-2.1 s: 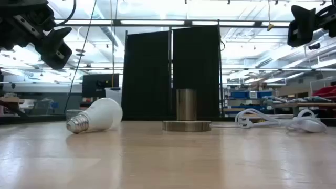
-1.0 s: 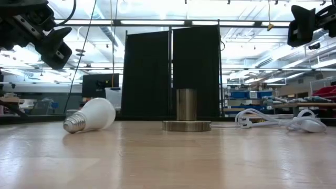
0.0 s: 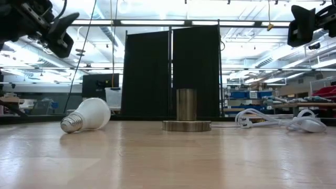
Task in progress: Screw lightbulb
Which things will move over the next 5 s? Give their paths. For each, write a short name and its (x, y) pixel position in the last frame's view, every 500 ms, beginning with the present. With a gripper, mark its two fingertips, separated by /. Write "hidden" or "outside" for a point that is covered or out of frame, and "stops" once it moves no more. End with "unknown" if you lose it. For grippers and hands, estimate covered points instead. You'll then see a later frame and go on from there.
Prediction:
robot's left gripper: (79, 22)/outside (85, 27)/(71, 5) (92, 32)/(82, 11) (99, 16)/outside (97, 25)/(89, 6) (100, 31)/(97, 12) (100, 40)/(99, 22) (82, 75)/(82, 57) (58, 109)/(64, 96) (68, 105)/(69, 102) (77, 103)/(77, 103)
robot's right gripper: outside/(293, 7) outside/(293, 7) outside outside outside/(262, 5) outside/(216, 9) (193, 27)/(182, 38) (186, 47)/(172, 54) (178, 37)/(163, 44) (175, 41)/(161, 45) (171, 20)/(159, 28)

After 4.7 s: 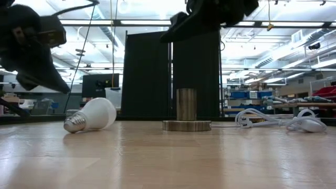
white light bulb: (93, 115) (88, 114) (97, 115) (106, 115) (113, 115) (103, 115) (52, 114) (3, 116) (0, 118) hidden (30, 114)
robot's left gripper: (73, 97)/(73, 97) (71, 120)/(71, 120) (82, 126)/(82, 126) (103, 110)/(103, 110) (107, 91)/(107, 91) (105, 78)/(105, 78) (104, 75)/(104, 75) outside outside outside outside
robot's right gripper: (173, 34)/(160, 40) (173, 17)/(161, 26) (168, 53)/(154, 58) (167, 79)/(150, 81) (152, 60)/(138, 65) (139, 73)/(130, 76) (129, 90)/(130, 88) (141, 86)/(136, 86) (145, 83)/(138, 85) (144, 80)/(139, 87) (128, 71)/(131, 82)

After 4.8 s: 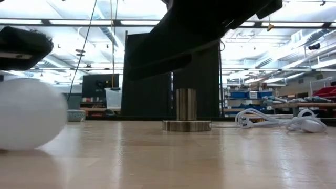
white light bulb: (22, 114) (42, 115) (61, 115) (71, 115) (65, 115) (55, 115) (51, 115) (71, 115) (90, 115) (102, 116) (116, 115)
robot's left gripper: outside (4, 146)/(4, 146) (46, 135)/(46, 135) (21, 117)/(21, 117) (24, 128)/outside (43, 145)/(6, 165) (45, 146)/(22, 159) (54, 142)/(38, 152) (70, 139)/(49, 153) (88, 144)/(73, 156) (98, 141)/(89, 150)
robot's right gripper: (132, 65)/(130, 78) (125, 67)/(130, 78) (129, 70)/(134, 81) (128, 79)/(132, 87) (128, 79)/(132, 87) (133, 84)/(134, 92) (143, 89)/(139, 96) (132, 82)/(129, 87) (130, 87)/(128, 92) (136, 89)/(131, 93) (153, 113)/(144, 110)

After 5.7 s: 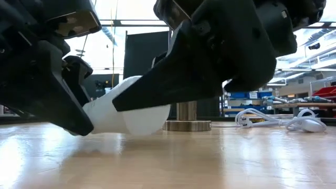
white light bulb: (126, 107) (137, 90) (138, 87) (149, 80) (166, 68) (180, 57) (188, 60) (191, 73) stops
metal lamp base with socket: (186, 113) (186, 113) (186, 113) (186, 113) (186, 113) (186, 113) (188, 113) (191, 113) (193, 113) (195, 113) (197, 113)
robot's left gripper: (106, 137)/(99, 142) (125, 123)/(124, 125) (127, 120)/(126, 122) (126, 115)/(125, 117) (123, 103)/(123, 104) (153, 96)/(158, 98) (166, 95)/(174, 96) (180, 103)/(190, 105) (184, 104)/(195, 106) (190, 107)/(199, 108) (191, 105)/(201, 106)
robot's right gripper: (119, 106)/(122, 102) (123, 114)/(127, 103) (120, 105)/(122, 99) (121, 88)/(123, 85) (142, 77)/(140, 76) (164, 55)/(162, 58) (172, 60)/(169, 64) (175, 75)/(173, 77) (176, 75)/(174, 78) (179, 79)/(176, 82) (182, 83)/(179, 85)

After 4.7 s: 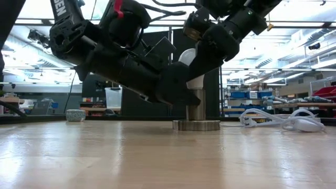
robot's left gripper: (190, 107)/(199, 108) (194, 99)/(204, 99) (196, 108)/(208, 109) (199, 106)/(208, 106) (198, 109)/(207, 110) stops
robot's right gripper: (181, 82)/(179, 84) (184, 84)/(180, 86) (183, 83)/(180, 86) (181, 80)/(178, 83) (191, 83)/(187, 86) (202, 78)/(196, 81) (193, 70)/(188, 74) (192, 69)/(186, 71) (185, 78)/(179, 76) (182, 78)/(178, 76) (182, 68)/(179, 69)

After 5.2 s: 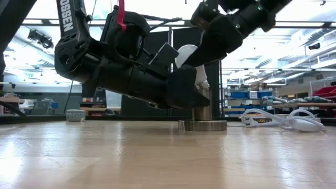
white light bulb: (192, 67) (196, 62) (202, 64) (203, 66) (203, 68) (203, 70) (206, 72) (204, 69) (202, 70) (202, 72) (201, 74)
robot's left gripper: (199, 109)/(208, 109) (199, 109)/(208, 109) (200, 105)/(209, 105) (203, 102)/(211, 101) (201, 103)/(210, 103) (200, 103)/(209, 103) (198, 103)/(208, 102) (198, 102)/(208, 100) (198, 102)/(208, 101) (197, 108)/(206, 108) (199, 108)/(208, 108)
robot's right gripper: (183, 68)/(180, 71) (186, 59)/(184, 66) (190, 55)/(188, 63) (194, 61)/(189, 69) (194, 69)/(192, 76) (193, 70)/(196, 76) (191, 72)/(199, 81) (192, 69)/(200, 76) (193, 75)/(196, 82) (207, 81)/(207, 84) (216, 71)/(208, 73)

